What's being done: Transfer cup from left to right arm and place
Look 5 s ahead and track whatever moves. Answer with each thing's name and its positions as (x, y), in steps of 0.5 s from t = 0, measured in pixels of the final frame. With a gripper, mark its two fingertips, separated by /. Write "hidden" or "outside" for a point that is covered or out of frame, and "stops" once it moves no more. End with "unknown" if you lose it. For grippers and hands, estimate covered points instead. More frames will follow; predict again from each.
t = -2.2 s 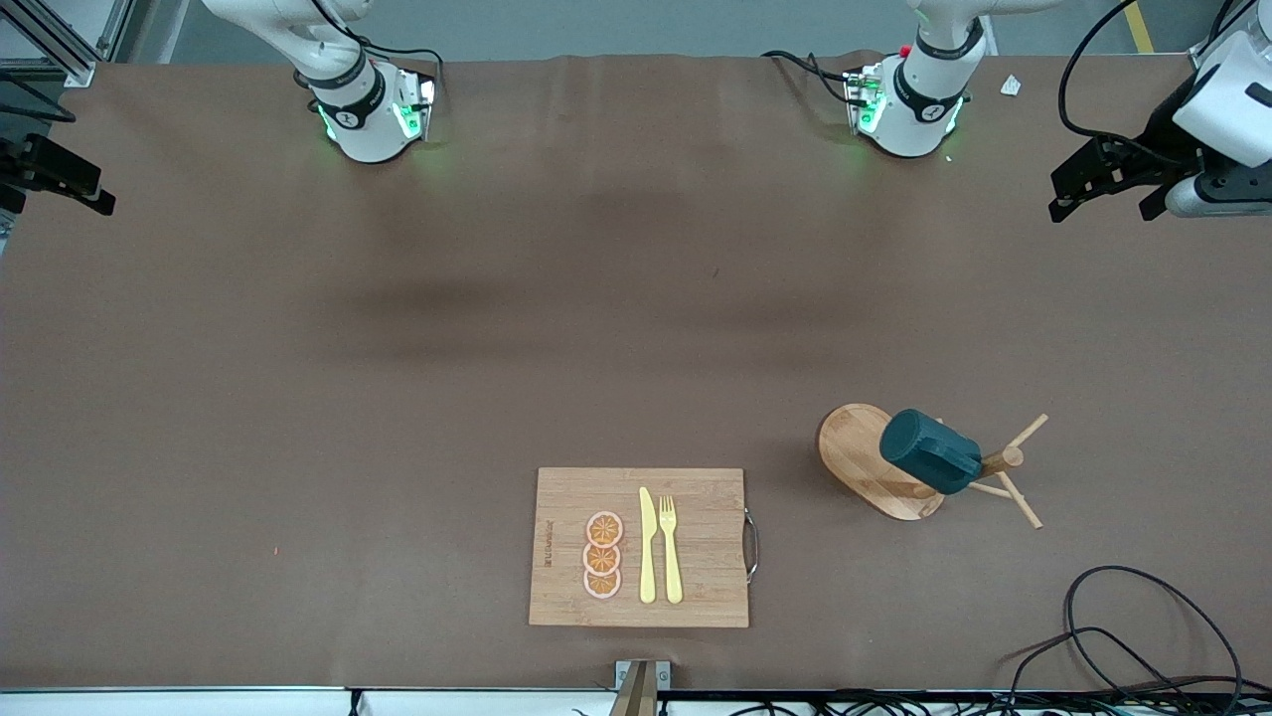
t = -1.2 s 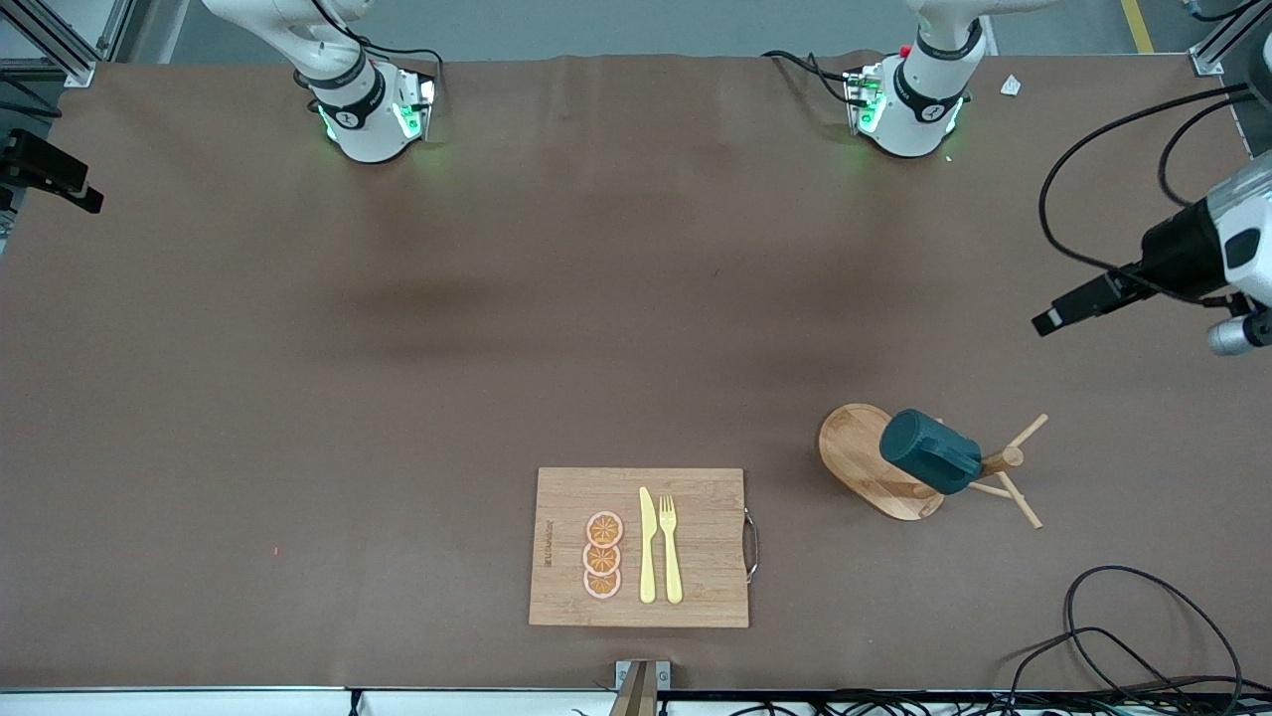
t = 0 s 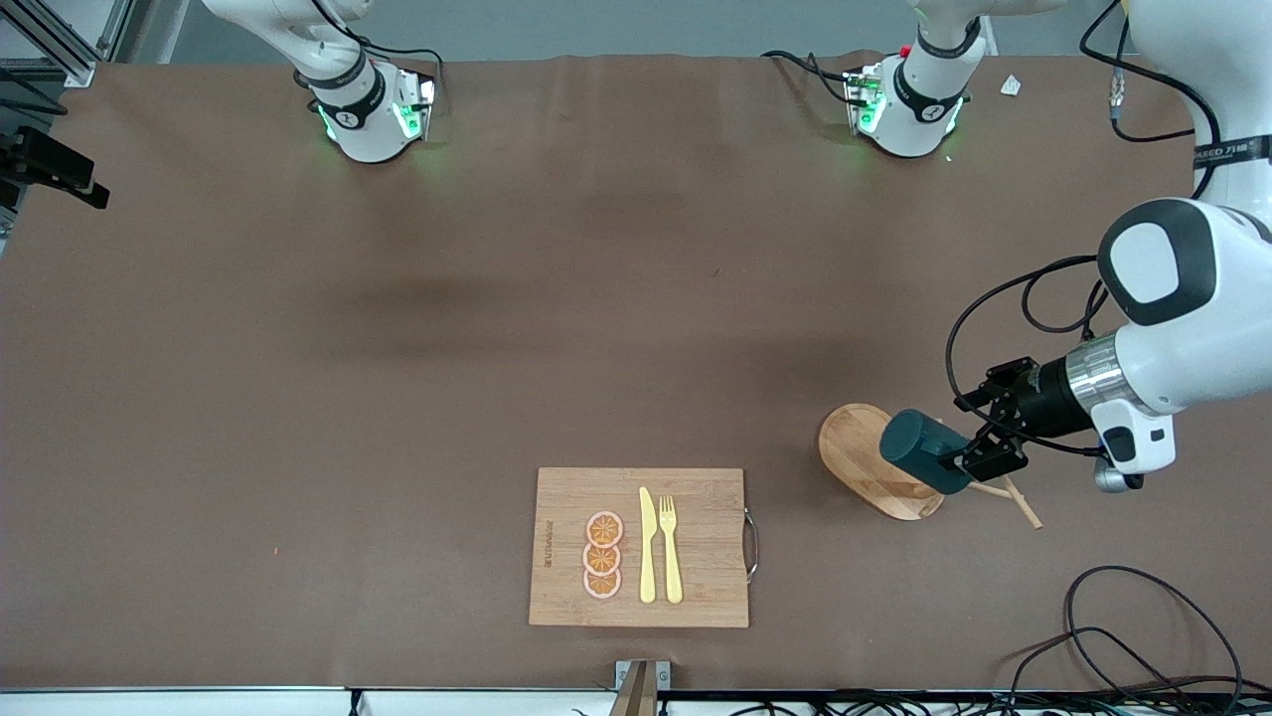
dark teal cup: (930, 452) (930, 452) (930, 452) (930, 452) (930, 451) (924, 446) (883, 422) (783, 377) (658, 331) (610, 349) (575, 380)
robot's left gripper: (944, 464)/(959, 409) (931, 471)/(949, 416) (926, 476)/(944, 421) (923, 481)/(940, 426) (922, 479)/(938, 429) (919, 473)/(934, 424) (883, 453)/(897, 401) (774, 402)/(791, 349) (638, 343)/(672, 304) (579, 344)/(626, 325) (549, 372)/(597, 373)

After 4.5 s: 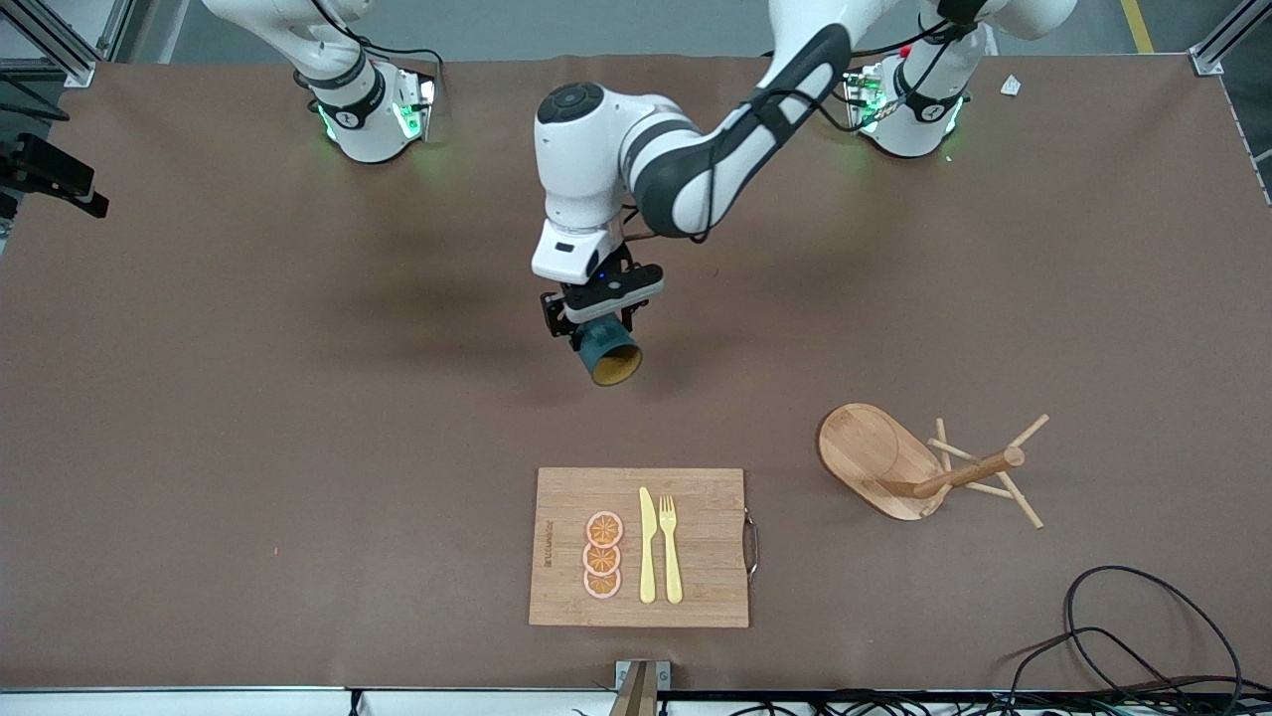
dark teal cup: (606, 350) (573, 382) (541, 366) (537, 350) (535, 337) (532, 328) stops
robot's left gripper: (577, 346)/(624, 328) (547, 373)/(596, 376) (523, 356)/(567, 368) (520, 343)/(561, 352) (520, 338)/(561, 344) (508, 308)/(557, 315) (502, 241)/(553, 234) (515, 208)/(565, 185) (602, 285)/(657, 249) (820, 384)/(885, 346) (996, 360)/(1080, 336)
robot's right gripper: (17, 211)/(103, 210) (16, 211)/(102, 210) (17, 216)/(103, 215) (14, 221)/(100, 220) (15, 249)/(101, 249) (44, 304)/(120, 309) (95, 328)/(163, 338) (241, 344)/(298, 366) (385, 333)/(434, 358) (453, 319)/(505, 334) (475, 316)/(526, 323)

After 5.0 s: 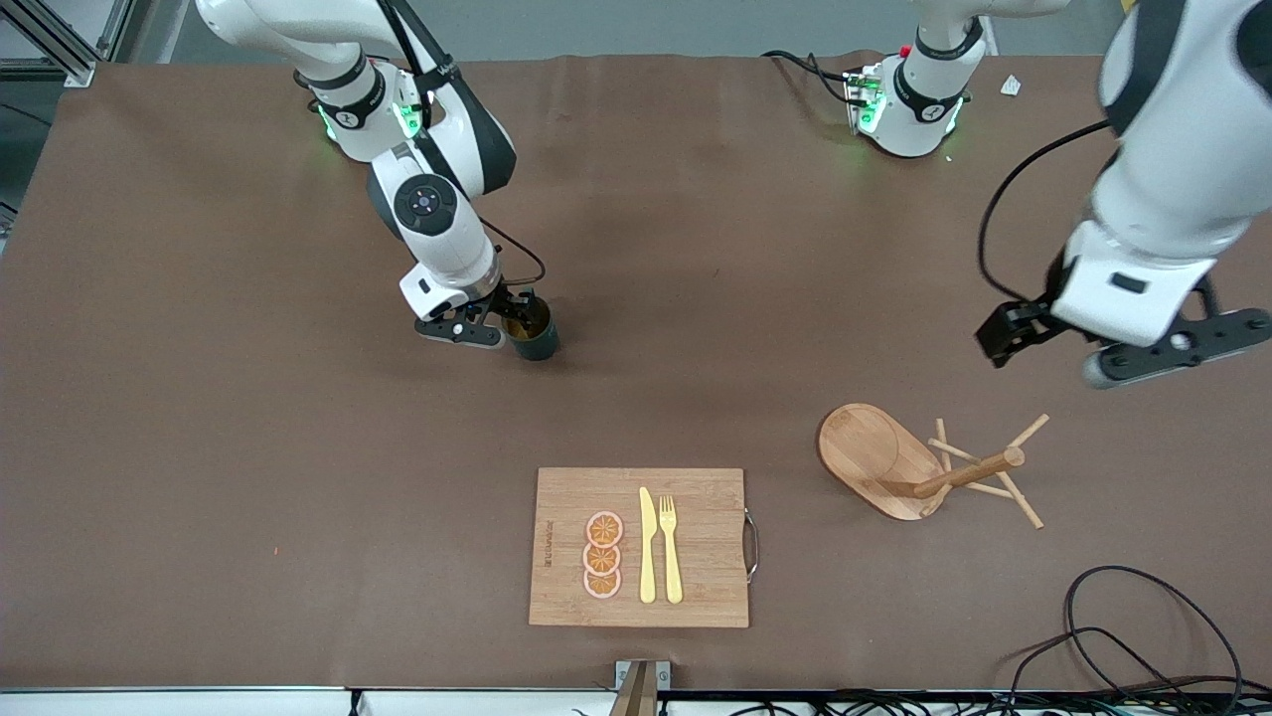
dark teal cup: (529, 326) (529, 326) (502, 332) (416, 350) (327, 359) (295, 360) stops
robot's left gripper: (996, 360)/(1080, 336) (1061, 293)/(1150, 282) (1087, 239)/(1174, 230) (1078, 235)/(1164, 227) (1074, 219)/(1161, 212) (1080, 218)/(1165, 210) (1081, 220)/(1166, 212) (1084, 216)/(1170, 208) (1092, 213)/(1179, 205) (1087, 209)/(1173, 201) (1070, 205)/(1156, 198)
robot's right gripper: (475, 316)/(526, 323) (497, 321)/(516, 323) (488, 330)/(490, 330) (389, 361)/(391, 360) (290, 375)/(291, 373) (268, 380)/(269, 378) (275, 376)/(276, 374) (269, 385)/(277, 367) (232, 383)/(273, 341) (210, 356)/(271, 334) (127, 338)/(202, 328)

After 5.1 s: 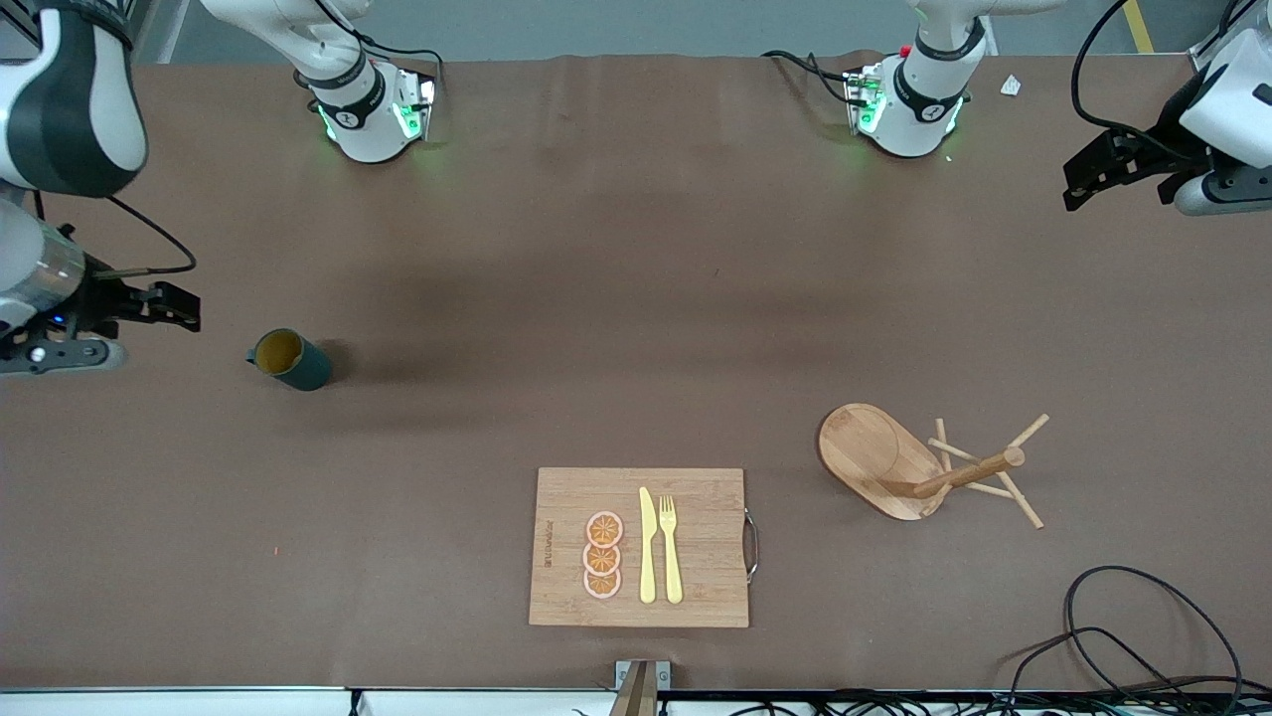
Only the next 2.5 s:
robot's right gripper: (117, 332)/(194, 325) (34, 309)/(120, 312) (53, 296)/(134, 298) (61, 270)/(135, 279) (44, 224)/(122, 232) (39, 219)/(119, 224)

